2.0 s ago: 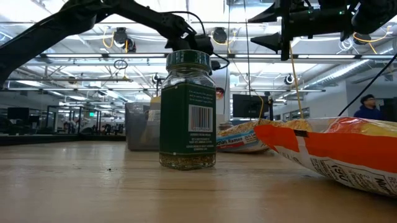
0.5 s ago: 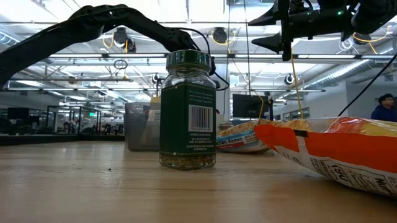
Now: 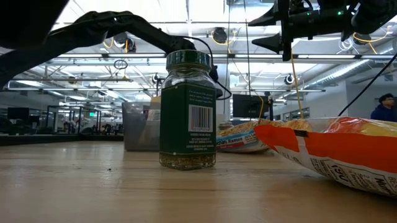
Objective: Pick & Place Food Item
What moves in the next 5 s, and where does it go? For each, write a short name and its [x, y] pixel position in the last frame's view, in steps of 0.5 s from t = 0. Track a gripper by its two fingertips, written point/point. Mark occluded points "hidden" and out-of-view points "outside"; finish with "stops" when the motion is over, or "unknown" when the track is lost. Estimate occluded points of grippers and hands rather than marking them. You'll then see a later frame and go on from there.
robot's left gripper: [198, 128]/[199, 128] [198, 128]/[201, 127] [208, 108]/[213, 104] [213, 46]/[217, 41] outside outside outside outside outside outside outside
robot's right gripper: [247, 26]/[250, 42] [247, 28]/[250, 43] [247, 28]/[251, 43] [247, 29]/[251, 44] [247, 28]/[251, 45] [247, 28]/[251, 45] [247, 36]/[252, 52] [247, 40]/[251, 56] [243, 49]/[245, 67] [239, 46]/[242, 66] [231, 11]/[230, 41]

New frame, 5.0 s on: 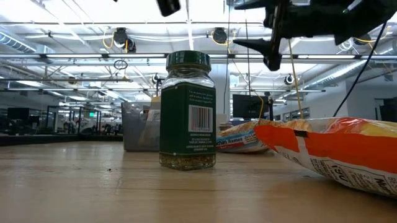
blue ramen packet: [247, 137] [247, 137] [247, 137] [244, 135] [241, 133] [238, 131] [243, 96] [236, 59] [219, 40] [212, 40] [205, 47]
robot's left gripper: outside outside outside outside outside outside outside outside outside outside [188, 14]/outside
robot's right gripper: [231, 11]/[230, 41] [249, 7]/[246, 32] [288, 92]/[265, 87] [307, 144]/[287, 132] [276, 138]/[266, 126] [258, 128]/[255, 122] [239, 93]/[239, 93] [231, 30]/[231, 30] [218, 12]/[218, 12] [212, 14]/[212, 14] [205, 31]/[205, 31]

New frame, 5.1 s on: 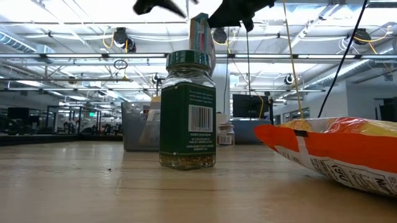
blue ramen packet: [203, 48] [203, 51] [198, 43] [198, 38] [198, 38] [198, 36] [198, 34] [198, 32] [175, 36] [167, 14] [171, 1]
robot's left gripper: [185, 18]/[196, 4] [190, 15]/[202, 5] [193, 12]/[203, 2] [196, 10]/outside [191, 16]/[199, 6] [194, 14]/[202, 3] [196, 12]/[200, 5] [199, 7]/[199, 7] [176, 18]/[176, 18] outside outside
robot's right gripper: [205, 28]/[205, 28] [205, 30]/[205, 30] [201, 24]/[201, 24] [199, 18]/[199, 18] [199, 18]/[199, 18] [197, 13]/[197, 13] [197, 11]/[197, 11] [196, 7]/[196, 7] [198, 3]/[199, 6] outside outside

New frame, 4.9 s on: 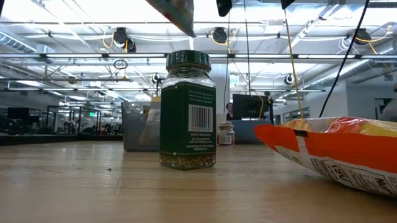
blue ramen packet: [170, 2] [174, 0] hidden hidden hidden [196, 0] [197, 0] [195, 0] [195, 0] [196, 0] [193, 3]

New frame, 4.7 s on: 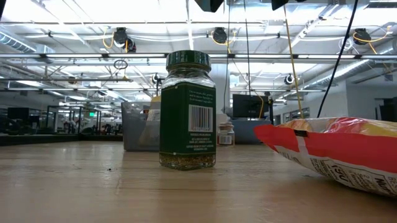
blue ramen packet: [196, 0] [191, 5] [190, 16] [203, 41] [209, 39] [210, 37] [219, 45] [216, 42] [214, 37] [219, 34] [215, 29]
robot's left gripper: outside outside outside outside outside [208, 1]/outside [208, 11]/[213, 4] [202, 22]/[209, 18] [203, 24]/[209, 20] [208, 21]/[208, 21] [210, 18]/[210, 18]
robot's right gripper: outside outside outside [202, 13]/[202, 13] [215, 16]/[215, 16] [216, 18]/[216, 18] [215, 12]/[215, 12] [215, 13]/[215, 13] [213, 4]/[213, 4] [212, 2]/[212, 2] [212, 0]/[212, 1]

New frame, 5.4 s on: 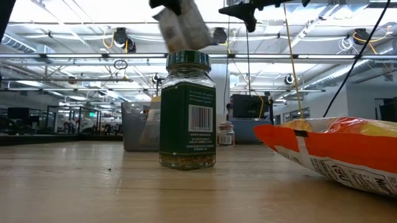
blue ramen packet: [184, 26] [170, 50] [163, 69] [165, 82] [161, 90] [158, 93] [163, 93] [164, 97] [164, 103] [167, 106] [167, 107]
robot's left gripper: [180, 15]/[180, 15] [163, 34]/[163, 34] [162, 54]/[162, 54] [168, 68]/[168, 68] [156, 75]/[156, 74] [156, 75]/[156, 75] [165, 75]/[165, 75] [170, 75]/[170, 75] [170, 90]/[170, 90] [179, 89]/[179, 89] [178, 91]/[179, 90]
robot's right gripper: outside/[217, 10] [229, 23]/[229, 40] [237, 38]/[237, 57] stops

